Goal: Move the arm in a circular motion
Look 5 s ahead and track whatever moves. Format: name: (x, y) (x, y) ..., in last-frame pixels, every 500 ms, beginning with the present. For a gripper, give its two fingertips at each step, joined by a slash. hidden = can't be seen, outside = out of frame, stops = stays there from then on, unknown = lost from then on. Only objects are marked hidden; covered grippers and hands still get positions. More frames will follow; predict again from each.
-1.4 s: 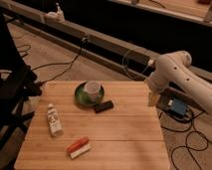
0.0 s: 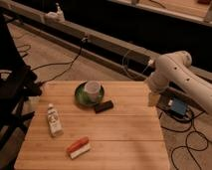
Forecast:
robot's right gripper: (150, 106)/(146, 85) (150, 106)/(146, 85) (150, 103)/(146, 86) (139, 89)/(139, 84) (119, 86)/(119, 85) (115, 102)/(115, 101) (144, 110)/(143, 109) (144, 95)/(143, 93) (122, 91)/(122, 90) (116, 107)/(115, 106) (144, 114)/(144, 112)

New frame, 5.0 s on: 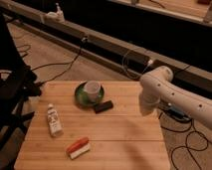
robot's right gripper: (144, 114)/(144, 112) (143, 97)/(143, 96) (120, 91)/(120, 90) (109, 103)/(108, 102) (128, 115)/(127, 114) (141, 104)/(141, 103) (125, 90)/(124, 89) (110, 94)/(109, 94) (118, 114)/(117, 113) (140, 117)/(140, 116) (139, 100)/(138, 99)

